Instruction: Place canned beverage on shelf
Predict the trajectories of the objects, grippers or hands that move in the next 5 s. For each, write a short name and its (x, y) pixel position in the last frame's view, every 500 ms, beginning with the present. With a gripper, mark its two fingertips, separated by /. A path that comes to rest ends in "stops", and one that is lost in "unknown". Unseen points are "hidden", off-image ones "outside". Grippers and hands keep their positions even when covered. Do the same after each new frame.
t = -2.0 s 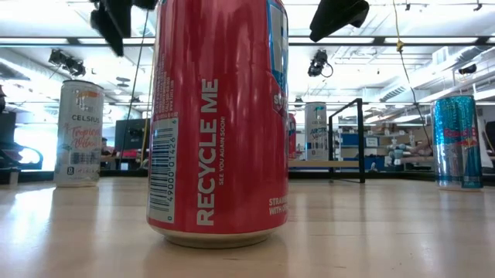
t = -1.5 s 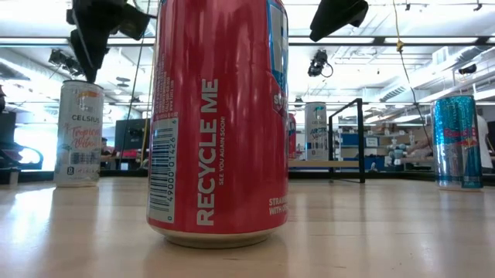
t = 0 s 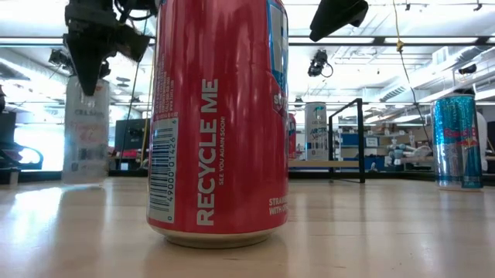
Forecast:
white Celsius Tropical can: (86, 130) (136, 86) hidden hidden hidden hidden hidden hidden hidden hidden hidden
robot's left gripper: (91, 103)/(91, 94) (133, 67)/(136, 52) (172, 39)/(173, 26) (191, 55)/(190, 48) (194, 73)/(193, 68) (198, 96)/(195, 91) (202, 109)/(198, 104) (206, 109)/(201, 105) (208, 109)/(204, 105) (207, 109)/(202, 106) (209, 103)/(205, 101)
robot's right gripper: (314, 33)/(314, 42) (313, 34)/(313, 42) (313, 34)/(313, 42) (309, 33)/(310, 41) (308, 34)/(309, 42) (304, 29)/(306, 37) stops

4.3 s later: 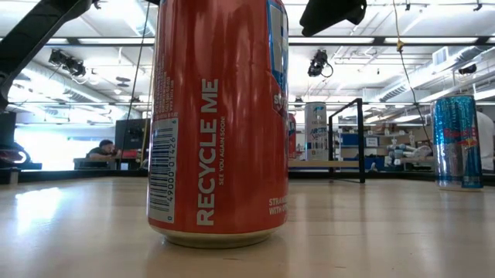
robot's left gripper: (206, 109)/(202, 106) (208, 106)/(203, 103) (213, 88)/(211, 86) (217, 72)/(218, 63) (221, 70)/(220, 55) (223, 60)/(220, 40) (188, 26)/(183, 1) (165, 30)/(157, 3) (149, 25)/outside (145, 14)/outside (145, 14)/outside
robot's right gripper: (304, 28)/(306, 37) (304, 28)/(306, 37) (307, 27)/(308, 36) (315, 17)/(315, 28) (325, 30)/(326, 38) (345, 23)/(344, 33) (353, 14)/(351, 25) (334, 1)/(331, 13) outside outside outside

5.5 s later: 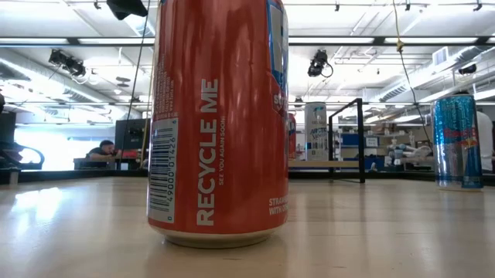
robot's left gripper: (146, 14)/outside (146, 14)/outside (146, 14)/outside (146, 14)/outside (148, 13)/outside (150, 11)/outside (152, 11)/outside (153, 11)/outside stops
robot's right gripper: outside outside outside outside outside outside outside/(193, 14) outside/(196, 19) outside outside/(182, 31) outside/(180, 46)

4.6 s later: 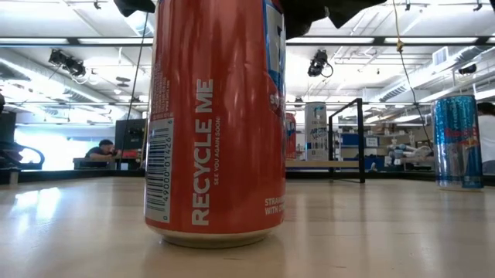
red Fanta can: (217, 117) (215, 117) (199, 114) (217, 36) (257, 25) (273, 64) (283, 97) (287, 118) (289, 124) (290, 131) (291, 132)
robot's right gripper: outside/(184, 28) outside/(181, 44) (240, 5)/(178, 47) outside/(208, 1) outside/(260, 2) (270, 41)/(284, 49) (273, 75)/(289, 81) (280, 99)/(296, 105) (282, 103)/(297, 109) (282, 108)/(296, 114) (282, 110)/(297, 116)

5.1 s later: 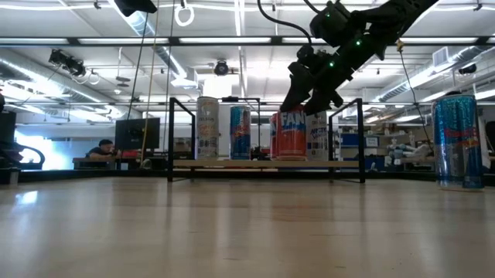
robot's right gripper: (281, 109)/(297, 116) (281, 110)/(297, 116) (279, 108)/(297, 116) (270, 64)/(283, 84) (314, 27)/(322, 56) (374, 40)/(382, 65) (425, 53)/(431, 73) (451, 93)/(465, 97) (447, 96)/(464, 99) (455, 92)/(472, 92) (455, 115)/(473, 114)

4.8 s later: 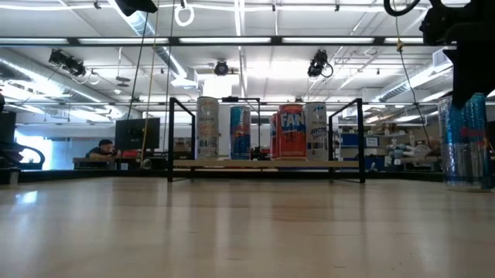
blue Red Bull can: (465, 142) (465, 142) (443, 132) (355, 100) (302, 66) (264, 55) (248, 78) (243, 109) (244, 124) (240, 128) (240, 128)
robot's right gripper: (457, 107)/(474, 106) (452, 116)/(468, 114) (440, 111)/(454, 111) (356, 75)/(369, 85) (296, 37)/(307, 51) (272, 27)/(283, 42) (250, 59)/(263, 68) (243, 86)/(256, 90) (242, 103)/(255, 106) (239, 108)/(252, 110) (236, 110)/(249, 113)

